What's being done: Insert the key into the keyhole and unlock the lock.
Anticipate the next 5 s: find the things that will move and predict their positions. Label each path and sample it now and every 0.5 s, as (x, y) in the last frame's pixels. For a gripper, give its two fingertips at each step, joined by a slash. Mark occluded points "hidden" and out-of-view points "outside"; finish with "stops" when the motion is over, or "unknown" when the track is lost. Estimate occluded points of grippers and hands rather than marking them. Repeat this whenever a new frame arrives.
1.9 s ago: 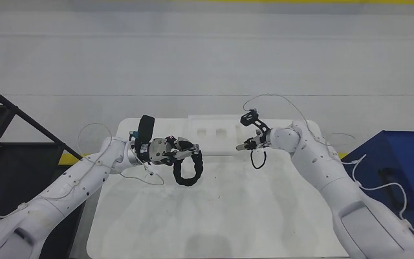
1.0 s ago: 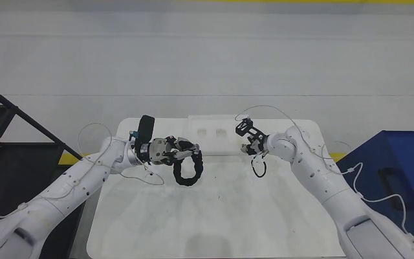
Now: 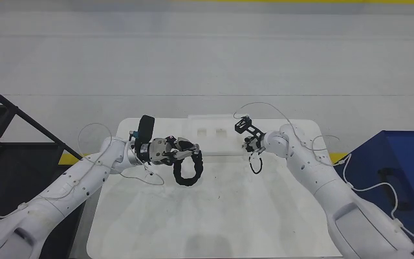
black chain lock: (188, 166) (188, 166) (188, 166) (188, 166) (188, 166) (188, 166) (212, 178) (226, 177) (230, 180) stops
small silver key: (245, 146) (244, 144) (245, 144) (250, 159) (262, 161) (263, 160) (267, 168) (256, 175) (251, 188) stops
left gripper: (193, 153)/(195, 147) (193, 153)/(195, 147) (193, 153)/(195, 147) (193, 153)/(195, 147) (193, 153)/(195, 147) (193, 153)/(195, 147) (221, 167)/(224, 161) (235, 164)/(238, 159) (239, 175)/(242, 169) stops
right gripper: (245, 147)/(245, 144) (244, 144)/(245, 141) (246, 144)/(246, 141) (251, 159)/(252, 156) (265, 161)/(267, 158) (266, 161)/(268, 158) (271, 169)/(273, 166) (259, 176)/(261, 174) (253, 187)/(255, 184) stops

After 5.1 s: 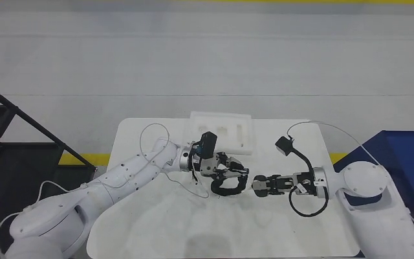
small silver key: (250, 188) (245, 188) (243, 193) (245, 184) (248, 174) (254, 170) stops
left gripper: (241, 174)/(244, 169) (245, 180)/(248, 174) (246, 181)/(250, 175) (243, 174)/(246, 167) stops
right gripper: (252, 186)/(254, 183) (248, 185)/(250, 182) (244, 189)/(246, 186) (247, 184)/(249, 180) (251, 174)/(253, 171) (255, 171)/(257, 168) (255, 171)/(257, 168) (256, 171)/(258, 167) (255, 171)/(258, 167) stops

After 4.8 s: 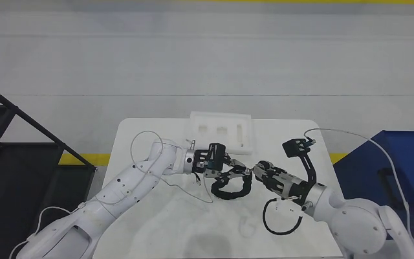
black chain lock: (232, 183) (232, 183) (231, 183) (227, 178) (225, 175) (228, 177) (233, 178) (236, 179) (237, 179) (235, 179) (232, 179)
small silver key: (253, 170) (251, 170) (249, 170) (251, 164) (255, 159) (259, 161) (263, 162) hidden hidden (261, 163) (260, 166)
left gripper: (244, 175)/(246, 168) (243, 173)/(246, 166) (241, 175)/(245, 168) (238, 170)/(241, 162) (238, 166)/(240, 159) (242, 168)/(244, 160) (248, 168)/(249, 160) (252, 168)/(253, 160) (253, 168)/(254, 160) (249, 169)/(250, 161) (247, 171)/(250, 163)
right gripper: (253, 170)/(256, 167) (251, 170)/(254, 167) (246, 168)/(262, 161) (250, 183)/(267, 177) (252, 191)/(270, 187) (255, 192)/(276, 174) (250, 196)/(274, 158) (244, 197)/(269, 153) (245, 195)/(267, 152) (257, 189)/(276, 142) (262, 189)/(272, 142)

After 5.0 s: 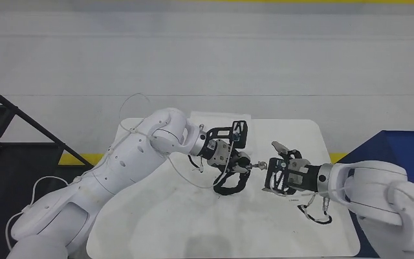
black chain lock: (232, 179) (233, 180) (233, 181) (235, 182) (236, 183) (235, 185) (233, 188) (230, 191) stops
small silver key: (260, 166) (261, 167) (262, 168) (264, 170) (265, 172) (259, 171) (249, 169) (239, 168) stops
left gripper: (247, 171)/(250, 163) (248, 172)/(251, 164) (249, 173)/(252, 165) (251, 174)/(253, 167) (252, 176)/(255, 168) (247, 176)/(249, 168) (237, 174)/(239, 167) (227, 172)/(228, 166) (225, 157)/(224, 139) (223, 142)/(221, 112) (221, 127)/(217, 85)
right gripper: (262, 189)/(272, 142) (261, 183)/(267, 152) (261, 178)/(262, 162) (261, 176)/(261, 166) (262, 174)/(262, 168) (261, 179)/(265, 165) (260, 187)/(269, 157) (259, 196)/(274, 150) (261, 180)/(279, 138) (263, 165)/(284, 127) (265, 150)/(290, 116)

